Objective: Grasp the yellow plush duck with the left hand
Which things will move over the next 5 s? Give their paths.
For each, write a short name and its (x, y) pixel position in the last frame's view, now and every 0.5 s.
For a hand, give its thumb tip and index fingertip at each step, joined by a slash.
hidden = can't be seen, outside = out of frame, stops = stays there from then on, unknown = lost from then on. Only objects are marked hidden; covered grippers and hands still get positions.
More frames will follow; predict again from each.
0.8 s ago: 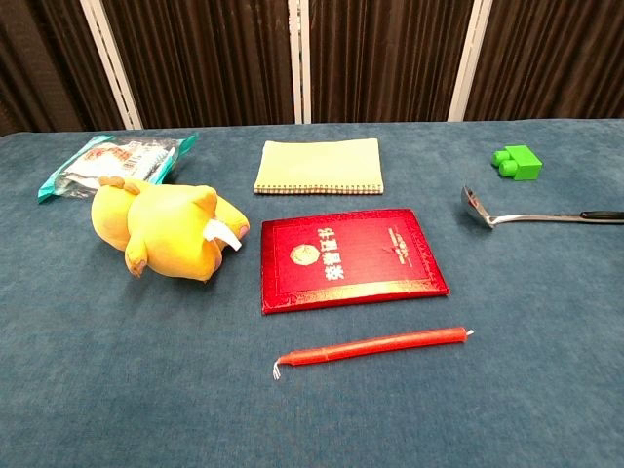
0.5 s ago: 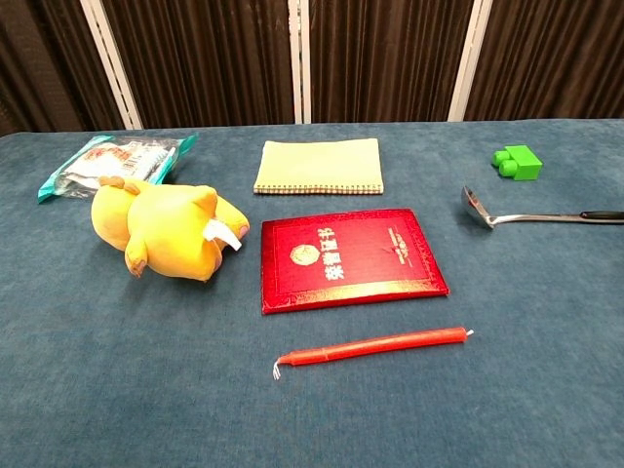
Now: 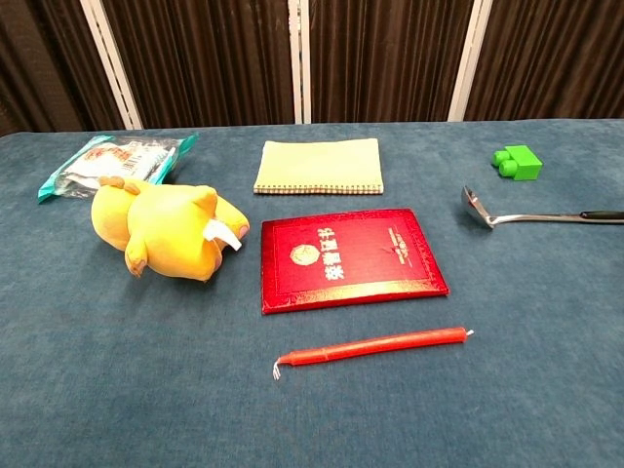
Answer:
yellow plush duck: (166, 227) (166, 227) (166, 227) (167, 228) (175, 230) (174, 228) (166, 228) (149, 218) (156, 218) stops
left robot hand: outside outside (31, 194)/(94, 150) (100, 202)/(159, 168) (146, 221)/(202, 187) (165, 216)/(221, 178) (158, 221)/(206, 179) (120, 219)/(163, 175) (123, 213)/(173, 174) (125, 217)/(176, 177) (159, 217)/(212, 174)

